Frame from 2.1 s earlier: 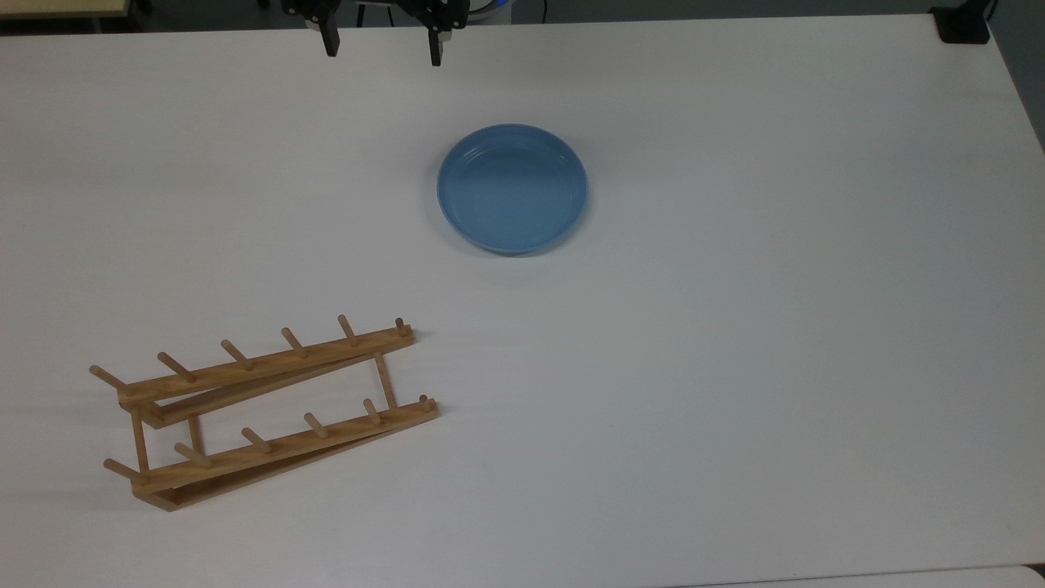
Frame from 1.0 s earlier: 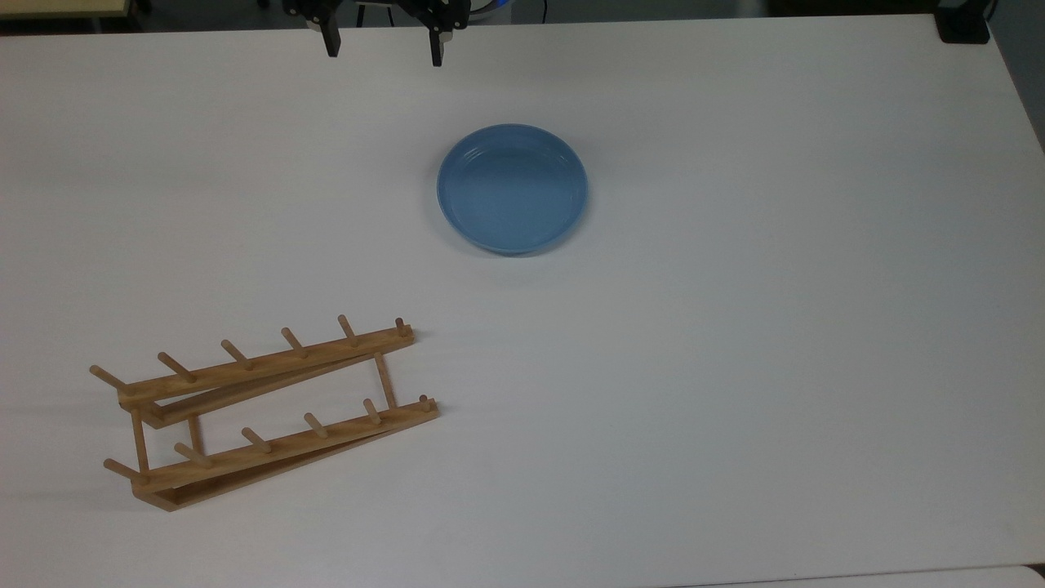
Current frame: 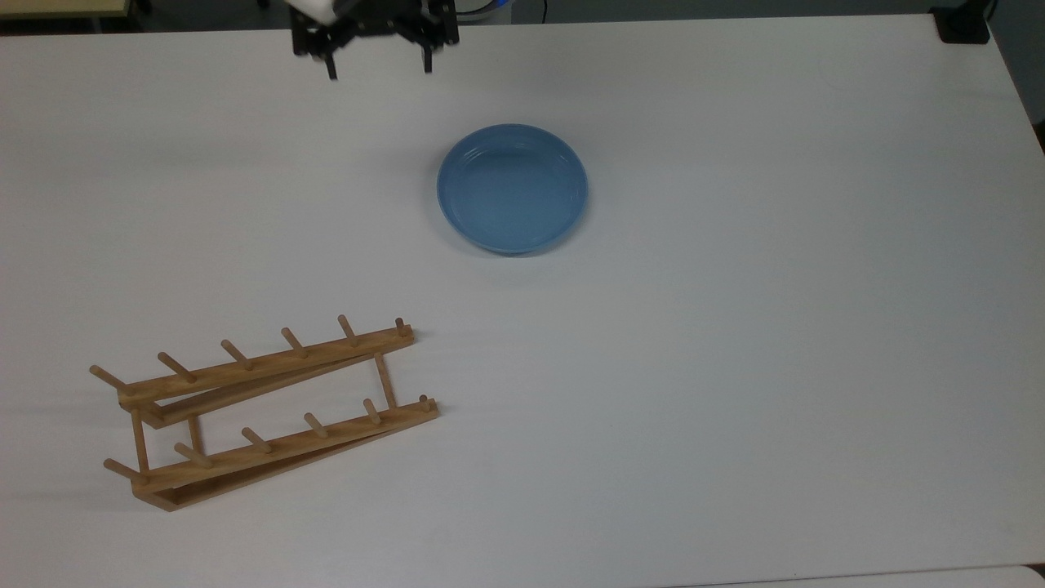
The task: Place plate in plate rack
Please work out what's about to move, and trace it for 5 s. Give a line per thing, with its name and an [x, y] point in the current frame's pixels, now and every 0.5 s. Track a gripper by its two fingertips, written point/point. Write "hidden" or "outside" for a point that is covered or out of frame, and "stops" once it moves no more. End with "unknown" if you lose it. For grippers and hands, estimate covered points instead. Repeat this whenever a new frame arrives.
blue plate: [513, 189] [513, 189] [513, 189] [513, 189] [513, 190] [515, 197] [491, 203] [447, 204] [353, 228] [205, 254] [117, 264]
gripper: [337, 72]/[424, 67] [367, 155]/[442, 146] [394, 190]/[462, 178] [415, 198]/[460, 189] [426, 200]/[461, 193] [441, 205]/[447, 204] [411, 198]/[416, 198] [350, 187]/[355, 186] [252, 183]/[258, 184] [108, 174]/[114, 177] outside/[2, 151]

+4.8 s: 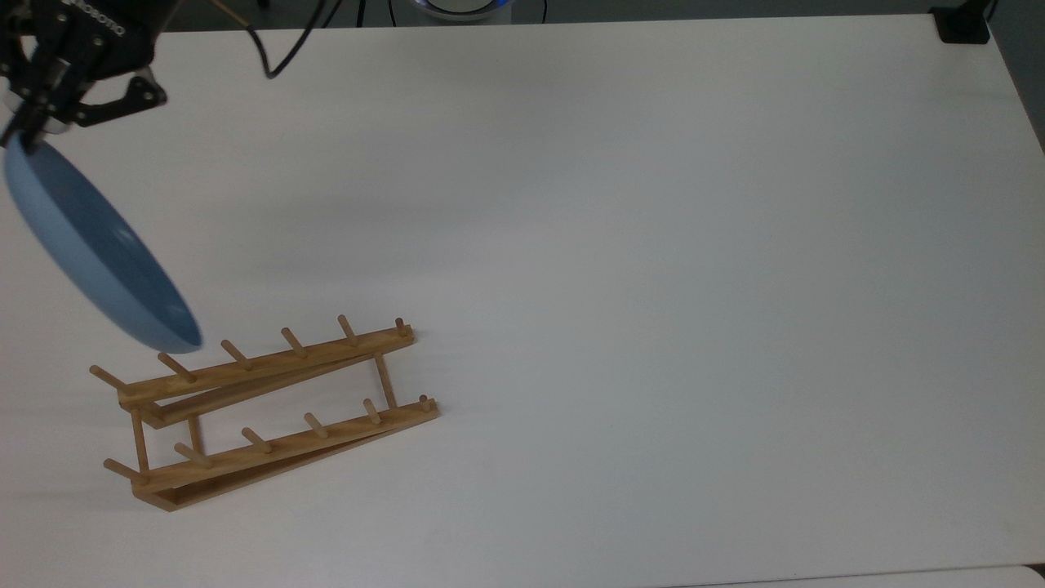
blue plate: [103, 243] [134, 292] [180, 343] [170, 363] [162, 366] [168, 374] [183, 387] stops
gripper: [9, 147]/[16, 151] [29, 181]/[35, 185] [114, 249]/[119, 253] [113, 267]/[118, 271] [101, 270]/[105, 274] [109, 282]/[114, 286] [97, 269]/[145, 310] [66, 232]/[138, 303] [142, 153]/[185, 225] [327, 51]/[363, 114] outside/[451, 23]

